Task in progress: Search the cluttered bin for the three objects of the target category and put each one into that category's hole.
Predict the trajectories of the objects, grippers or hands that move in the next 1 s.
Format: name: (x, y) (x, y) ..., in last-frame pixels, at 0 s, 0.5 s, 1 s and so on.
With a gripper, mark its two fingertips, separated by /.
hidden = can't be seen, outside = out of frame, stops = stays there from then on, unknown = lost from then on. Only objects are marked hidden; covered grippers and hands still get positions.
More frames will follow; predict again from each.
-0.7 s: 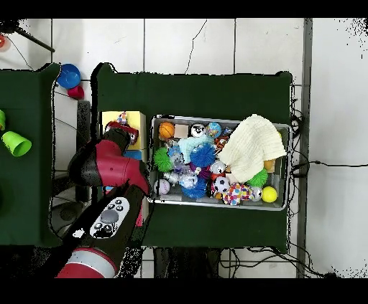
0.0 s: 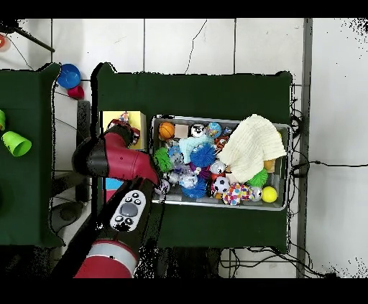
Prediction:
gripper: (133, 119)/(133, 119) (130, 127)/(130, 127) (128, 129)/(128, 129)

